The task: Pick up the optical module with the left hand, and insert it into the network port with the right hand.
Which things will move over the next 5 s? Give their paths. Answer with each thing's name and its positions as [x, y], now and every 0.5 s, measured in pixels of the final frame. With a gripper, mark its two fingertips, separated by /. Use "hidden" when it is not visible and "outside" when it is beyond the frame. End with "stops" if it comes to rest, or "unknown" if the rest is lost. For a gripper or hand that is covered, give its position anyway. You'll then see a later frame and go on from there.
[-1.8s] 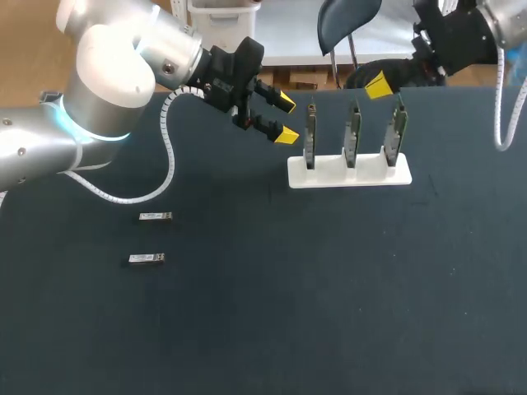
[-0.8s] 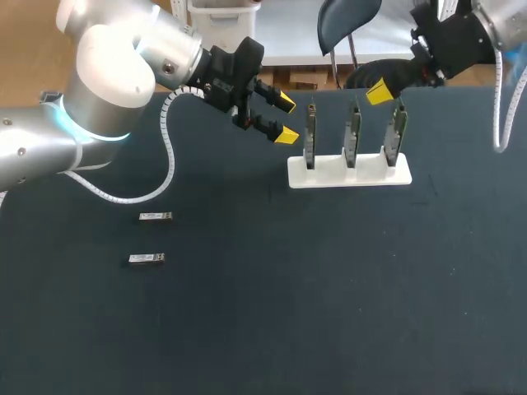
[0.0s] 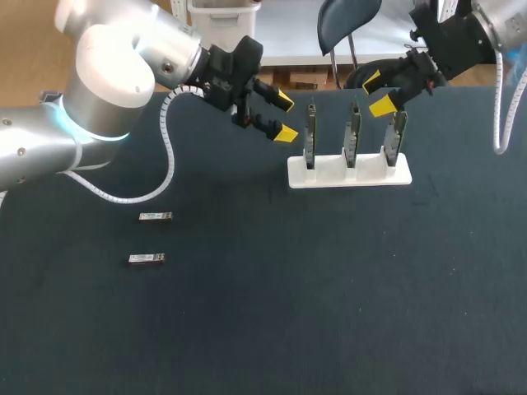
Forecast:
silver optical module: [156, 216] [156, 216] [156, 216] [156, 216] [156, 216] [156, 216] [156, 216] [156, 216] [156, 216] [157, 219] [167, 171]
robot's left gripper: [291, 107]/[294, 135] [262, 107]/[266, 139] [206, 133]/[206, 171] [159, 171]/[159, 212] [143, 193]/[142, 231] [147, 198]/[143, 235] [149, 201]/[146, 238] [144, 207]/[141, 244] [145, 209]/[143, 241] [147, 221]/[147, 227] [162, 193]/[162, 199]

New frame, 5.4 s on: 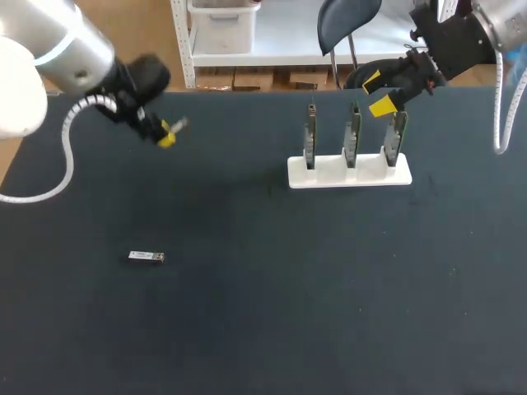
silver optical module: [175, 129] [239, 58] [301, 43] [330, 50] [352, 62] [358, 67] [361, 69] [360, 69] [362, 74] stops
robot's left gripper: [167, 139]/[169, 143] [232, 66]/[235, 71] [298, 52]/[299, 57] [331, 56]/[332, 61] [348, 70]/[349, 75] [354, 75]/[355, 79] [358, 78]/[359, 82] [361, 81]/[362, 85] [363, 84]/[364, 88] stops

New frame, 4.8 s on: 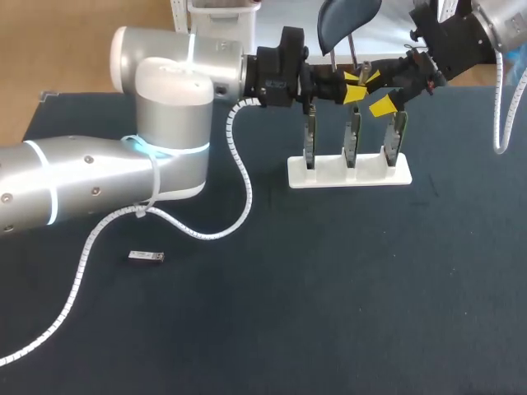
robot's left gripper: [362, 87]/[363, 91] [363, 87]/[364, 91] [363, 87]/[364, 91] [363, 87]/[364, 91] [363, 87]/[364, 91] [363, 87]/[364, 91] [363, 87]/[364, 91] [363, 87]/[364, 91] [362, 86]/[363, 91] [361, 78]/[365, 99] [354, 81]/[362, 112]
robot's right gripper: [372, 111]/[366, 90] [374, 107]/[369, 86] [378, 90]/[372, 66] [373, 80]/[368, 55] [369, 82]/[362, 56] [366, 81]/[358, 55] [365, 81]/[356, 55] [365, 79]/[358, 57] [363, 72]/[362, 69] stops

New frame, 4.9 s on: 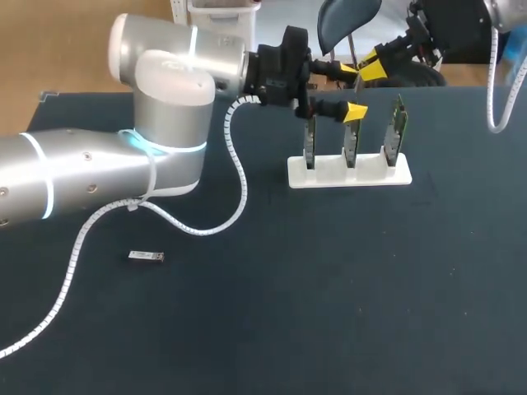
silver optical module: [360, 78] [360, 79] [361, 79] [361, 79] [361, 79] [361, 79] [361, 83] [359, 88] [358, 94] stops
robot's left gripper: [357, 78]/[364, 109] [343, 89]/[351, 118] [342, 90]/[350, 119] [341, 92]/[349, 120] [339, 96]/[346, 123] stops
robot's right gripper: [361, 74]/[360, 70] [362, 74]/[361, 70] [362, 75]/[360, 71] [362, 74]/[361, 70] [362, 74]/[361, 70] [362, 74]/[361, 69] [361, 79]/[360, 74] [358, 86]/[357, 82] [359, 90]/[358, 86] [358, 87]/[357, 82] [357, 91]/[355, 87]

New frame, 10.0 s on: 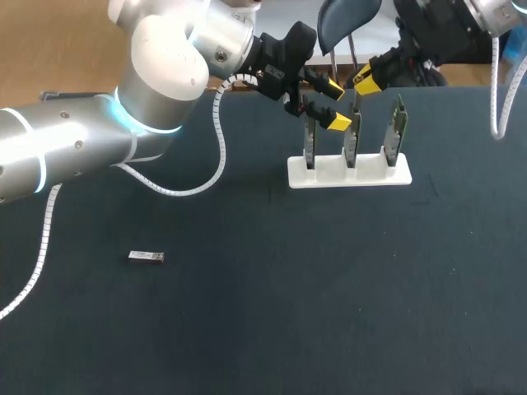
robot's right gripper: [358, 88]/[357, 83] [358, 89]/[357, 85] [359, 92]/[358, 88] [358, 89]/[358, 84] [358, 93]/[357, 89] [358, 96]/[357, 91] [358, 97]/[357, 86] [371, 91]/[366, 64] [362, 79]/[360, 67] [356, 76]/[356, 76] [356, 85]/[356, 84]

